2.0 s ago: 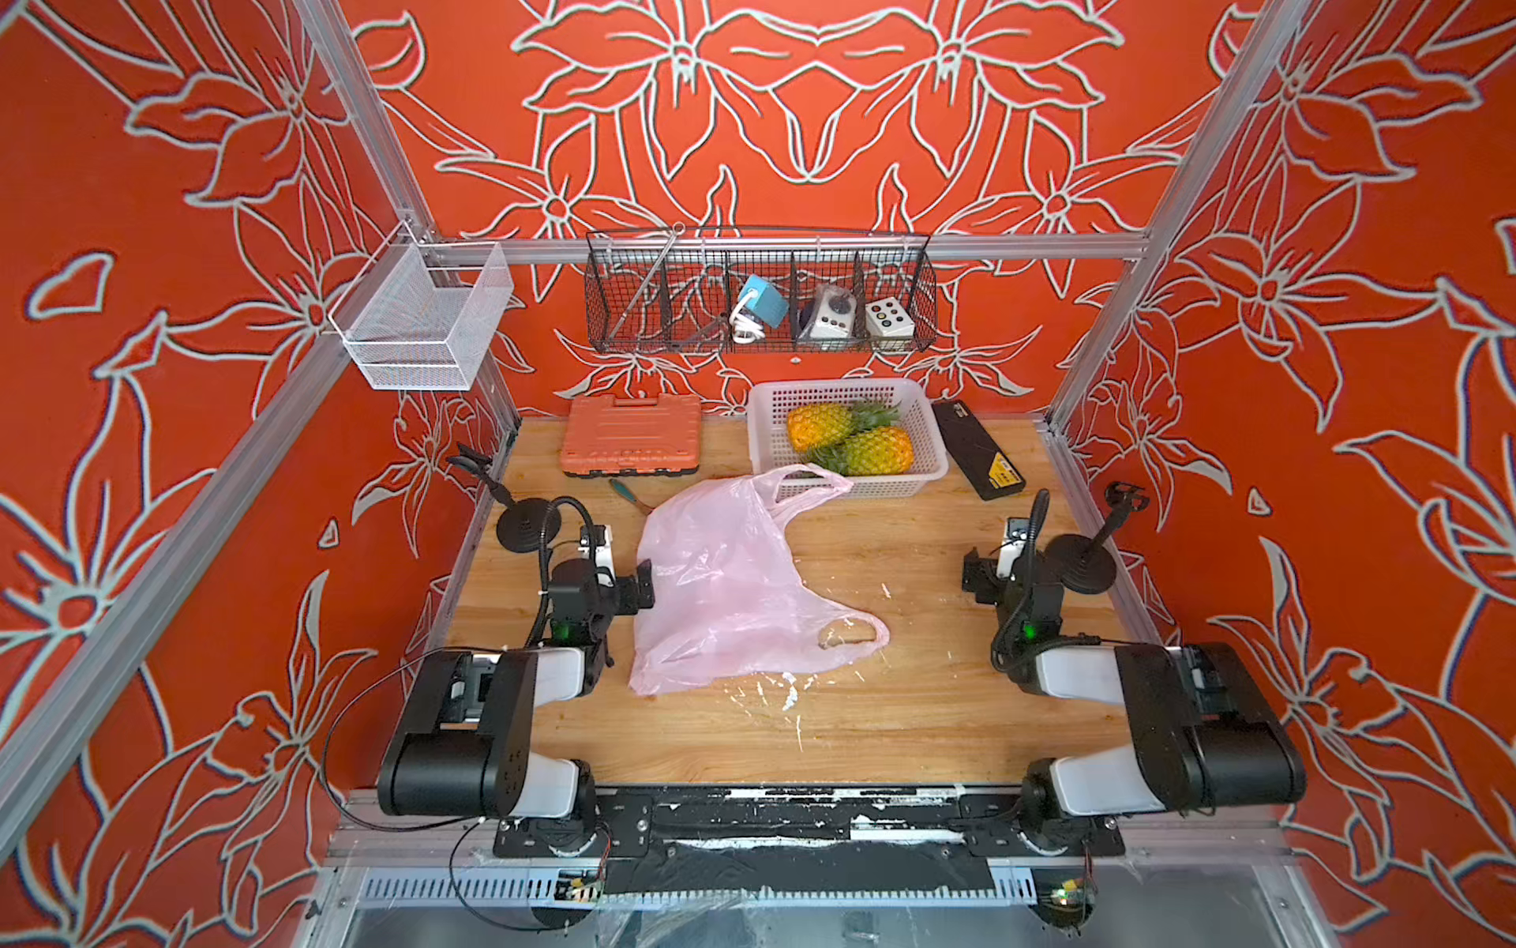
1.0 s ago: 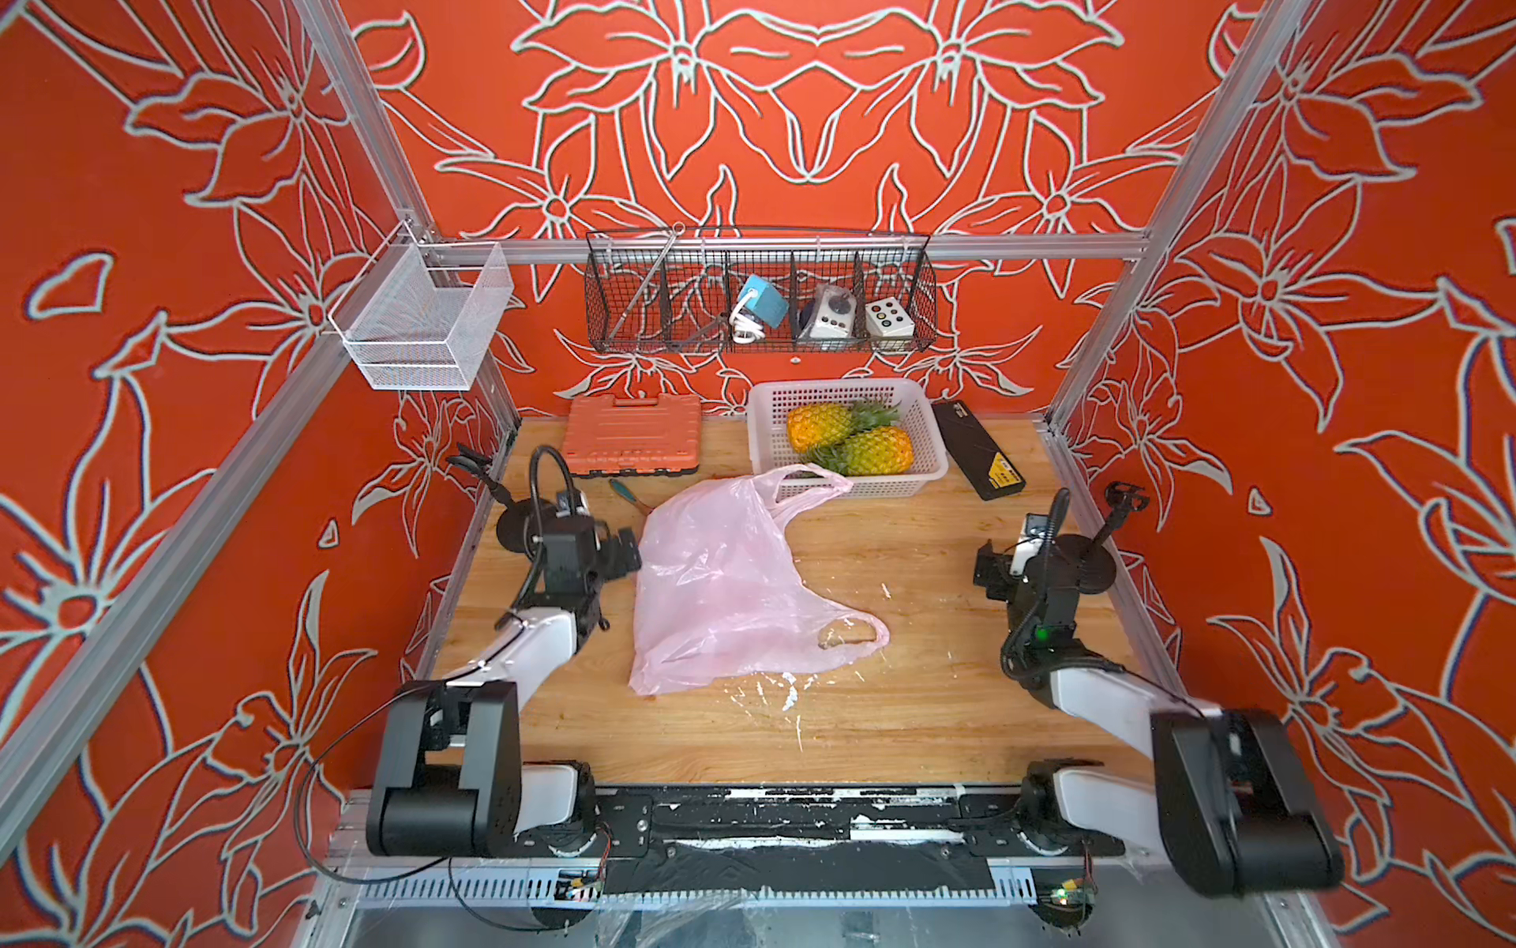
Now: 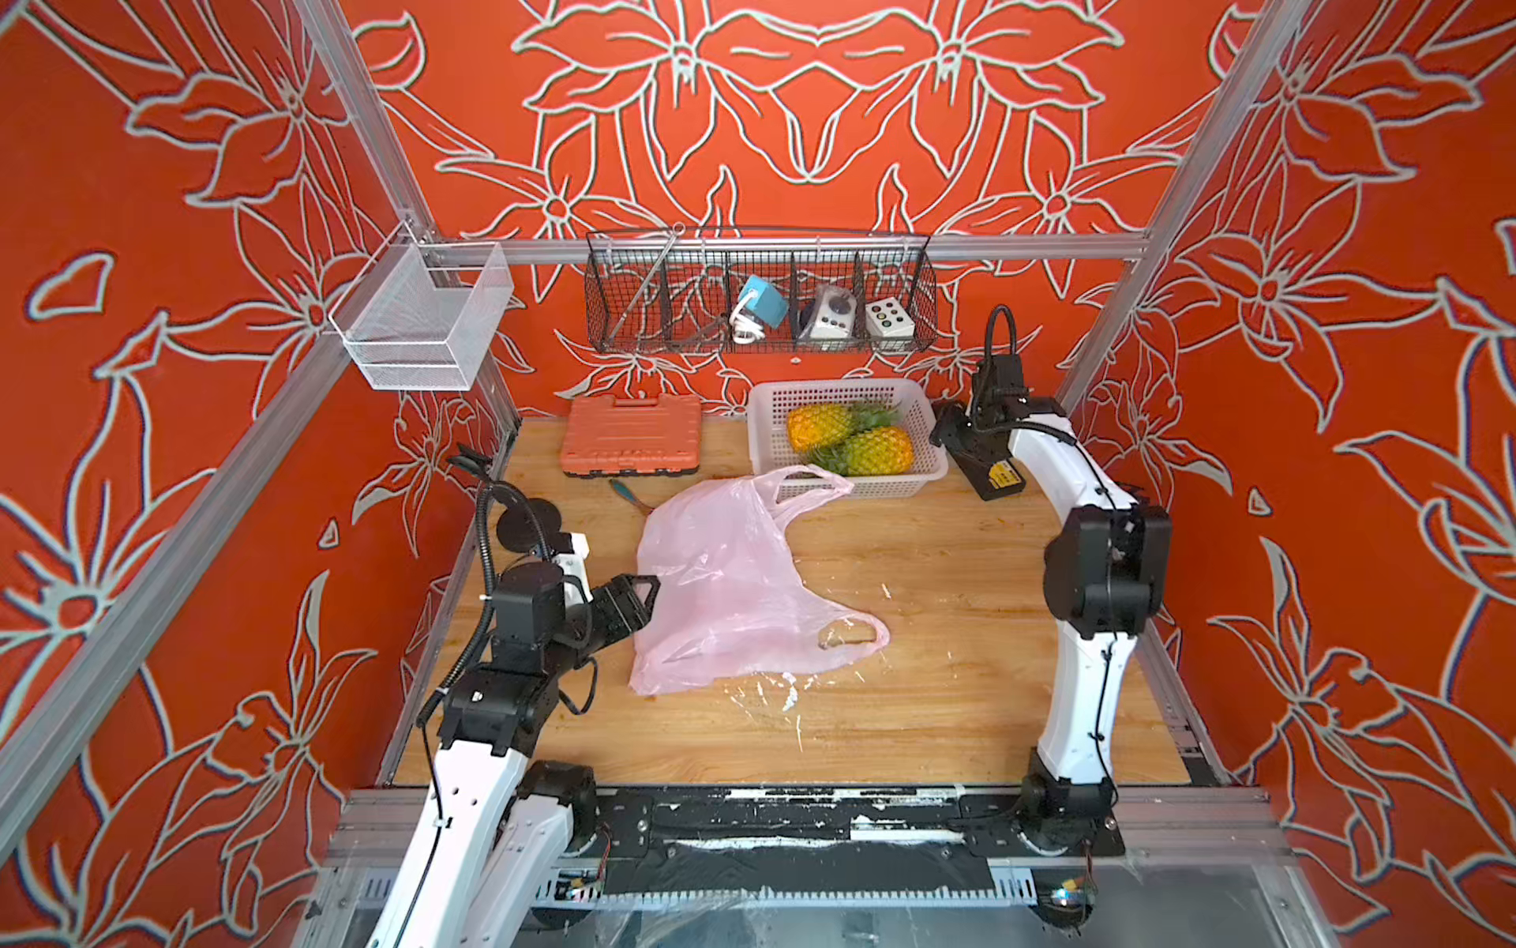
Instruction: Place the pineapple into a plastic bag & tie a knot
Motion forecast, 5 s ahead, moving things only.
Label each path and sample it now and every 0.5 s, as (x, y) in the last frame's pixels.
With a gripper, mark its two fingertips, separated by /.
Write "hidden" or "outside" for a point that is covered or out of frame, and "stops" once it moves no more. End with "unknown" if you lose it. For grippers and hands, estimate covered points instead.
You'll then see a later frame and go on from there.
white perforated basket: (846, 436) (857, 448) (919, 529) (938, 538) stops
pineapple: (865, 453) (872, 467) (919, 559) (918, 563) (904, 569) stops
pineapple: (836, 427) (853, 434) (926, 510) (949, 529) stops
robot's left gripper: (625, 597)/(657, 581) (630, 602)/(661, 585) (639, 597)/(669, 582) (641, 592)/(673, 578) (656, 598)/(683, 587) (733, 581)/(775, 583) (769, 552)/(811, 561) (761, 556)/(773, 560) (756, 555)/(757, 555) (753, 564)/(754, 564) (747, 540)/(748, 539)
robot's right gripper: (935, 435)/(967, 449) (941, 487)/(945, 490) (979, 609)/(984, 615) (919, 595)/(940, 638) (874, 547)/(915, 561) (896, 538)/(948, 543) (904, 536)/(956, 541) (908, 543)/(960, 547) (901, 558)/(953, 558) (889, 572)/(944, 561) (880, 569)/(932, 554)

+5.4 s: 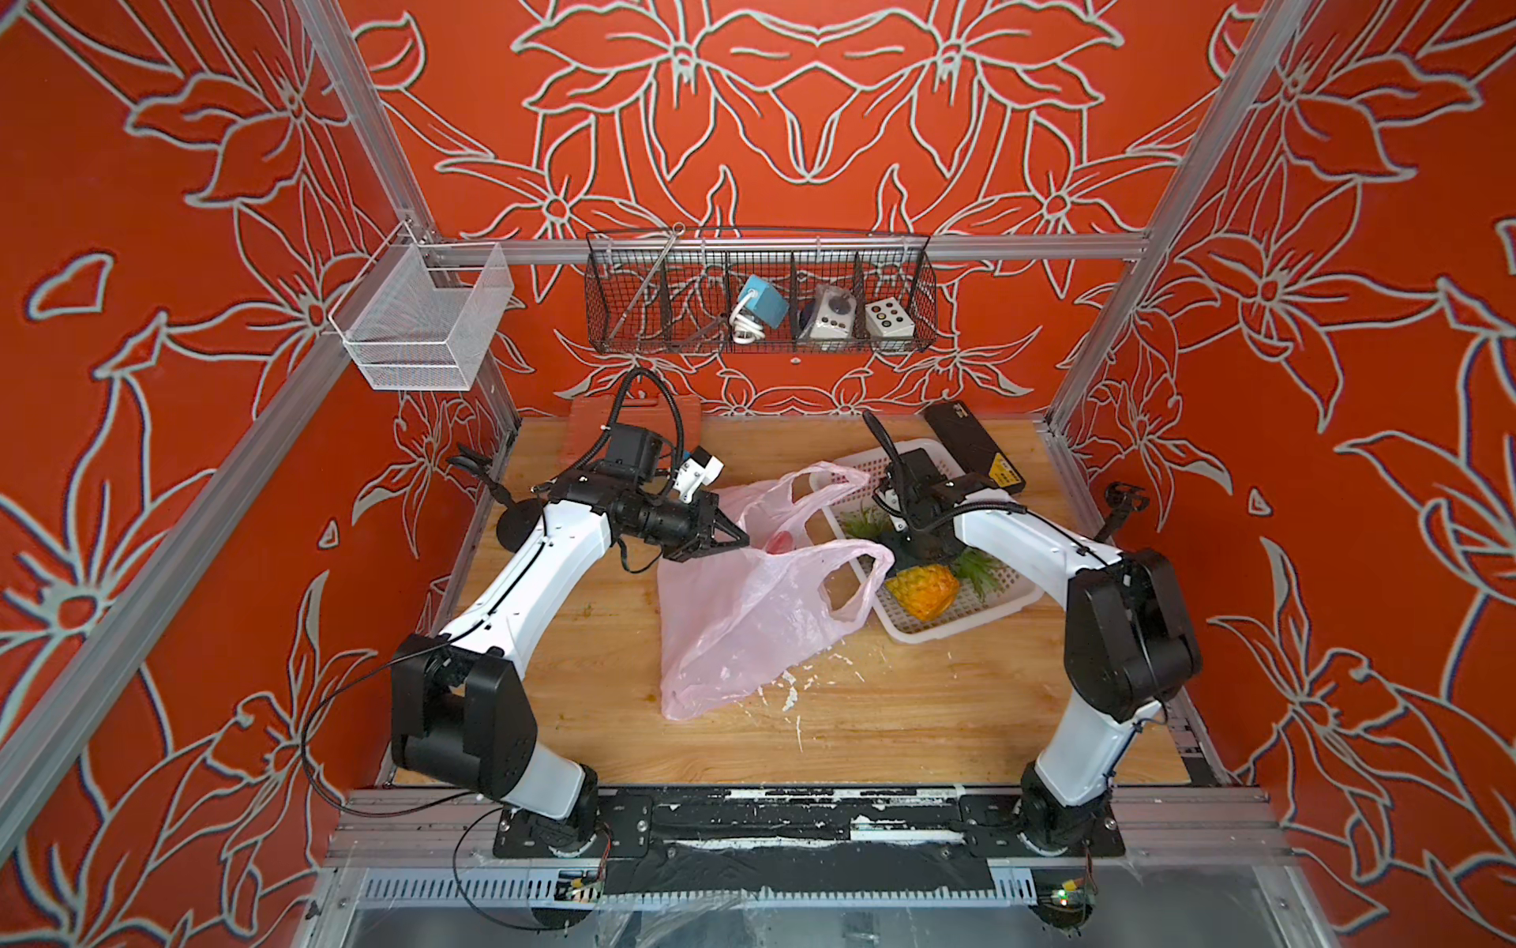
pink plastic bag: (753, 592) (765, 586) (775, 580) (776, 577) (778, 574) (773, 572) (743, 576) (725, 588) (746, 562) (755, 574) (758, 587)
pineapple: (907, 571) (902, 557) (896, 539) (884, 510) (873, 481) (853, 469) (807, 524) (805, 562) (798, 472) (805, 495) (805, 521)
robot's left gripper: (747, 541)/(747, 540) (751, 542)/(752, 541) (753, 529)/(754, 529) (746, 516)/(747, 515) (748, 519)/(749, 518) (749, 519)/(749, 519) (750, 520)/(750, 520) (756, 524)/(757, 523) (773, 531)/(774, 531) (805, 507)/(805, 507) (803, 520)/(803, 519)
robot's right gripper: (880, 568)/(924, 554) (875, 543)/(919, 537) (890, 536)/(932, 543) (927, 537)/(966, 553) (923, 454)/(951, 475) (849, 449)/(875, 467) (797, 524)/(826, 542) (782, 547)/(809, 569) (793, 460)/(815, 483) (827, 463)/(852, 478) (803, 517)/(826, 535)

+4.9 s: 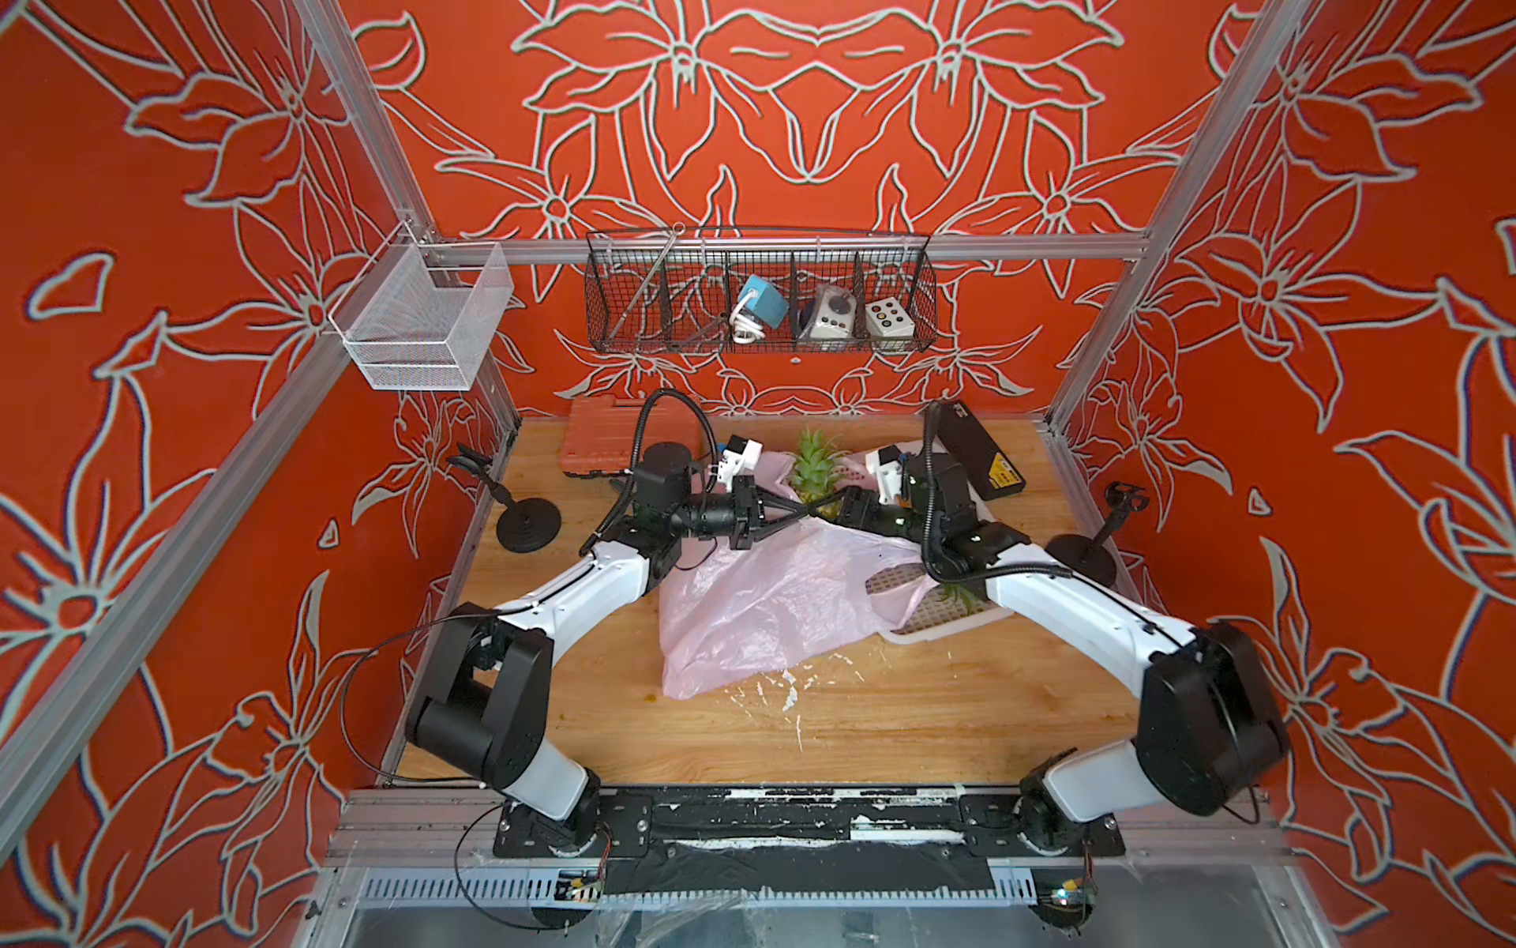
pink plastic bag: (763, 583) (741, 605) (719, 626) (709, 638) (705, 643) (704, 646) (704, 647) (704, 646) (705, 645) (704, 646) (691, 647)
pineapple: (810, 514) (785, 549) (761, 583) (751, 599) stops
pineapple: (931, 543) (930, 543) (929, 543) (929, 543) (929, 543) (929, 543) (930, 543) (919, 539) (895, 531) (839, 540) (796, 595)
robot's left gripper: (805, 512)/(805, 511) (772, 552)/(772, 552) (756, 565)/(757, 565) (745, 562)/(746, 561) (734, 559)/(734, 558) (731, 561)/(731, 561) (733, 562)/(733, 561) (736, 556)/(737, 556) (739, 558)/(739, 558) (747, 558)/(747, 558) (735, 549)/(735, 549)
robot's right gripper: (810, 507)/(833, 524) (772, 548)/(799, 563) (753, 579)/(784, 595) (742, 577)/(773, 595) (748, 569)/(777, 583) (887, 496)/(943, 500) (909, 535)/(964, 527) (894, 534)/(943, 528) (894, 531)/(924, 530) (829, 522)/(853, 521) (805, 600)/(828, 598)

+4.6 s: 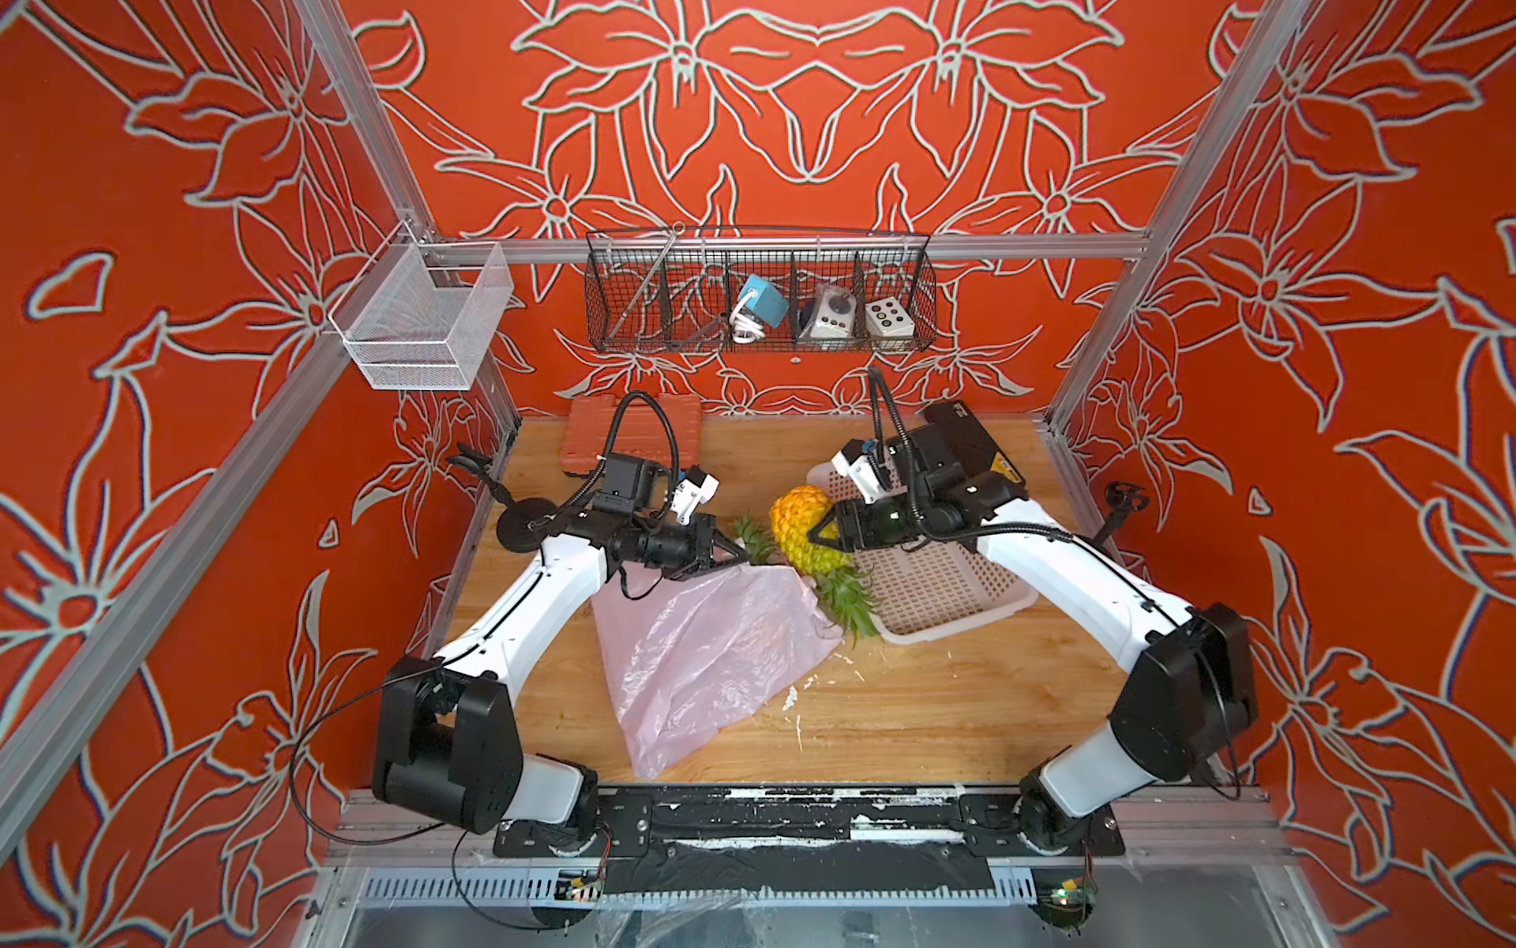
pink plastic bag: (704, 647) (688, 647) (678, 649) (711, 649) (706, 664) (691, 674) (689, 675) (686, 675) (683, 675) (684, 673) (691, 655)
pineapple: (817, 547) (790, 607) (772, 619) (862, 543) (938, 543) (903, 574) stops
robot's left gripper: (745, 557)/(745, 557) (736, 548)/(736, 547) (738, 561)/(739, 561) (749, 543)/(750, 543) (738, 574)/(739, 574) (722, 608)/(723, 608) (711, 604)/(713, 604) (693, 585)/(713, 585) (675, 541)/(715, 545) (689, 578)/(705, 579) (702, 527)/(703, 527)
robot's right gripper: (811, 536)/(835, 534) (791, 613)/(813, 610) (763, 599)/(785, 599) (858, 528)/(882, 530) (922, 530)/(963, 531) (848, 523)/(897, 514) (745, 564)/(779, 563) (774, 610)/(774, 610) (772, 654)/(772, 654) (777, 650)/(778, 650) (810, 597)/(810, 597)

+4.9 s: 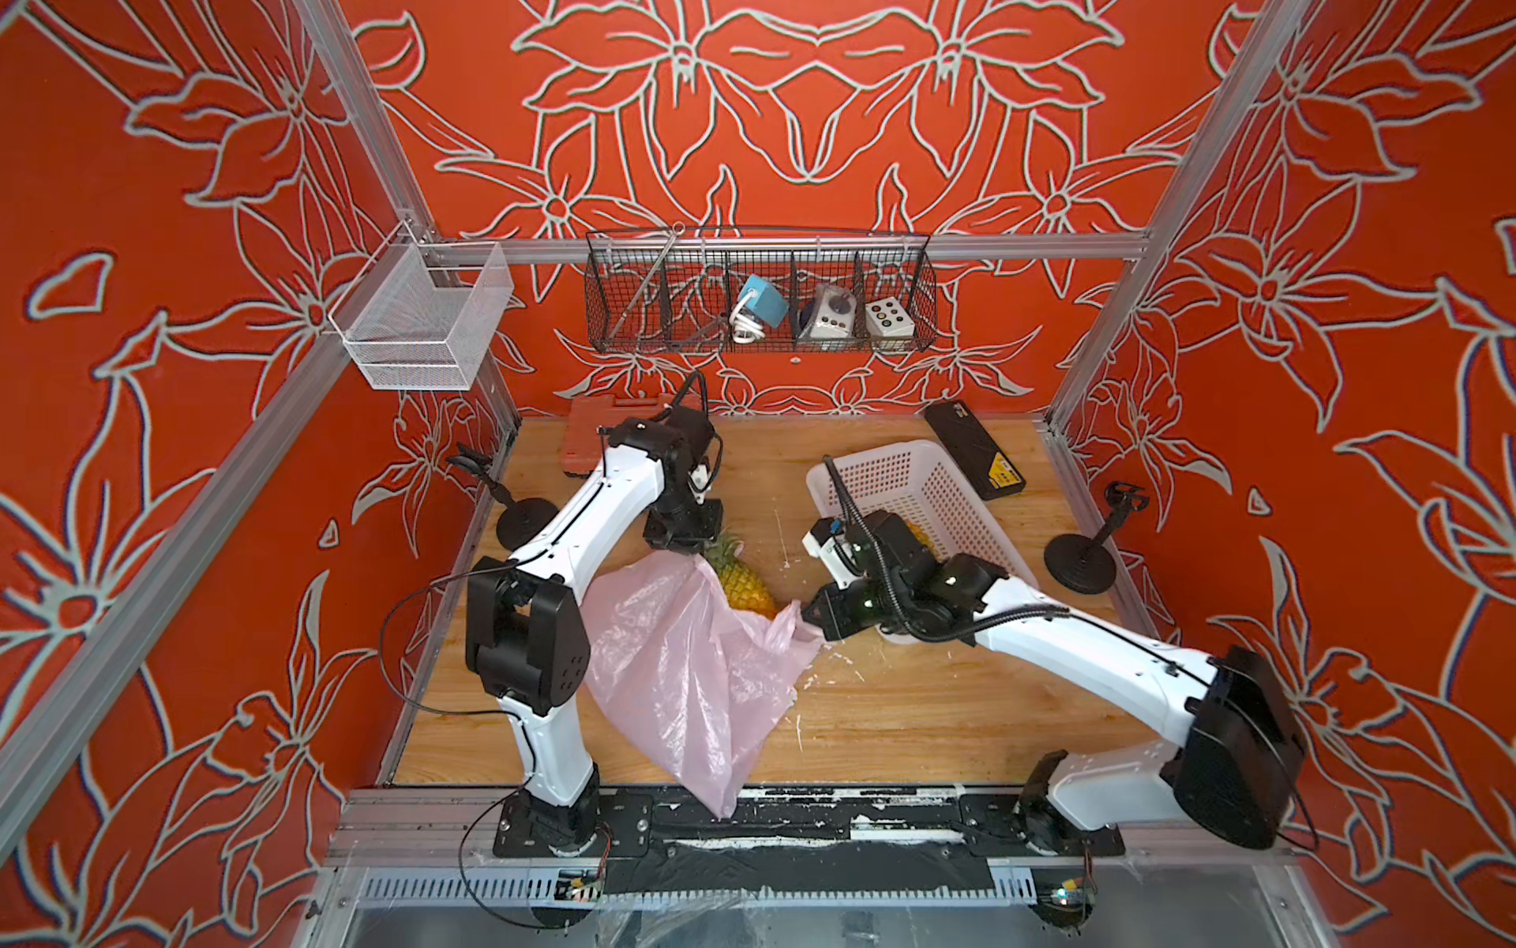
pink plastic bag: (692, 661) (689, 628) (683, 604) (673, 608) (670, 609) (667, 608) (663, 610) (660, 632) (651, 650) (647, 649) (657, 641)
pineapple: (741, 595) (773, 586) (798, 578) (798, 578) (798, 578) (798, 578) (797, 578) (794, 578) (791, 578) (791, 578) (807, 540)
robot's left gripper: (701, 553)/(702, 553) (724, 494)/(725, 494) (703, 462)/(732, 462) (705, 551)/(742, 546) (779, 610)/(824, 613) (784, 592)/(830, 597) (798, 581)/(805, 581) (760, 546)/(762, 546) (685, 618)/(686, 618) (678, 625)/(679, 625) (696, 610)/(697, 610)
robot's right gripper: (804, 616)/(805, 615) (769, 646)/(770, 646) (816, 552)/(852, 546) (794, 581)/(827, 577) (886, 539)/(920, 547) (900, 548)/(931, 556) (898, 556)/(927, 565) (853, 541)/(886, 546) (772, 529)/(817, 526) (753, 537)/(800, 530) (767, 525)/(781, 523)

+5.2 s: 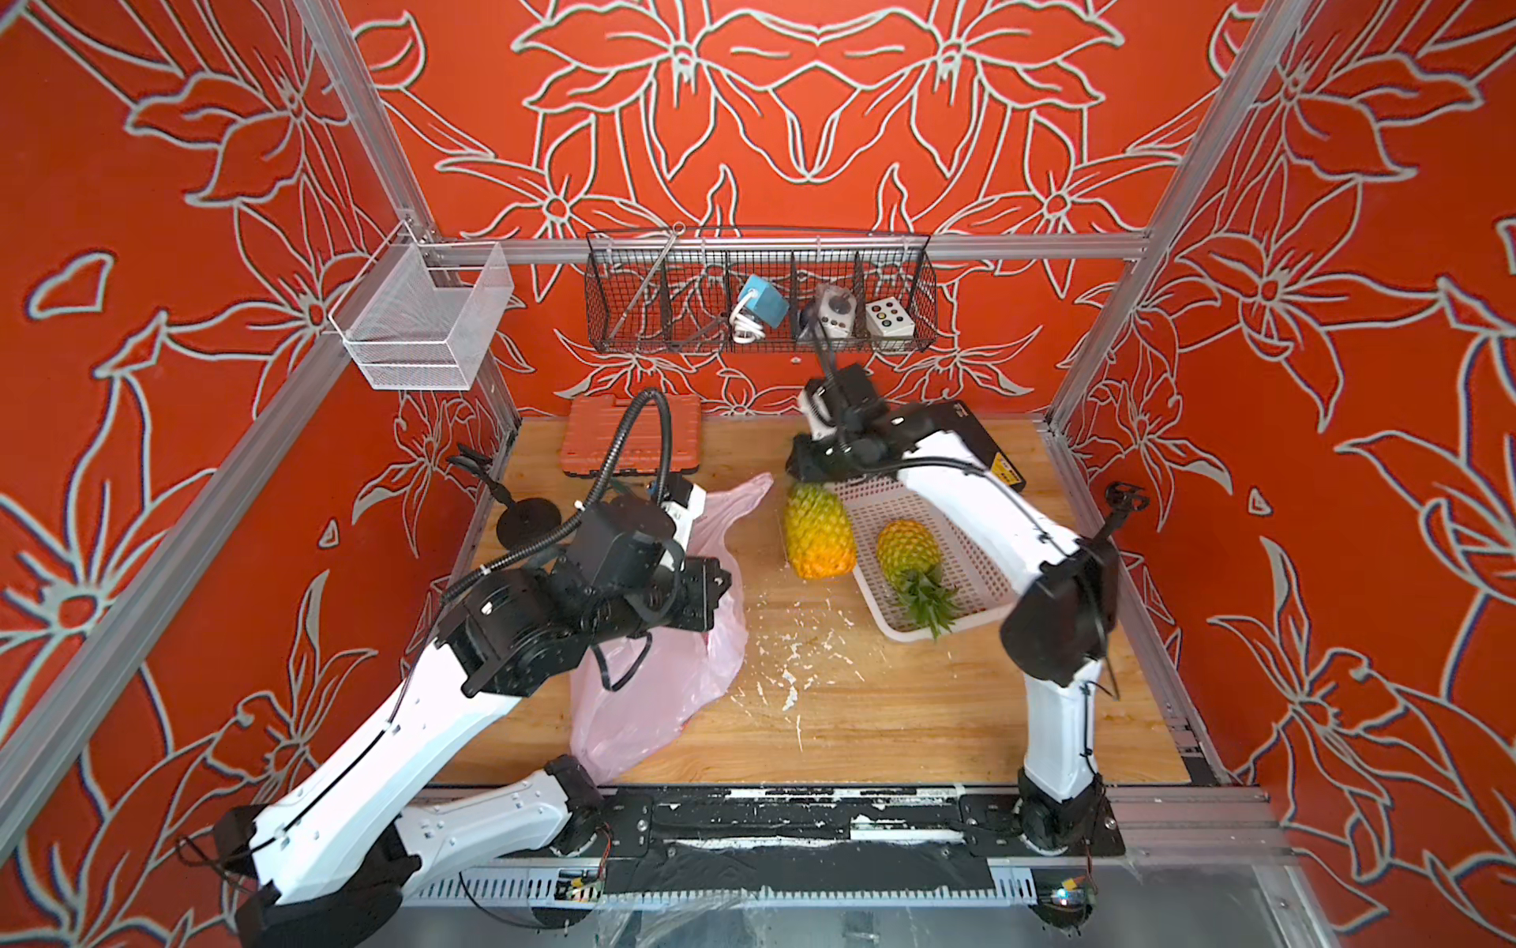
pink plastic bag: (663, 635) (772, 623) (800, 663) (828, 703) (830, 730) (814, 720) (765, 583) (757, 562) (751, 589) stops
pineapple: (817, 514) (943, 448) (937, 492) (932, 536) (874, 613) (830, 638) (782, 568) (772, 547) (764, 556) stops
robot's left gripper: (728, 577)/(730, 577) (857, 500)/(858, 500) (847, 576)/(848, 576) (806, 631)/(807, 632) (802, 637)/(803, 638) (790, 610)/(790, 611) (761, 549)/(762, 550) (734, 583)/(735, 583) stops
robot's right gripper: (793, 465)/(808, 465) (929, 381)/(945, 385) (941, 425)/(956, 428) (915, 460)/(927, 458) (841, 532)/(850, 527) (792, 595)/(806, 585) (748, 456)/(764, 447) (758, 477)/(772, 469) (777, 464)/(819, 443) (896, 537)/(953, 537) (891, 588)/(938, 588)

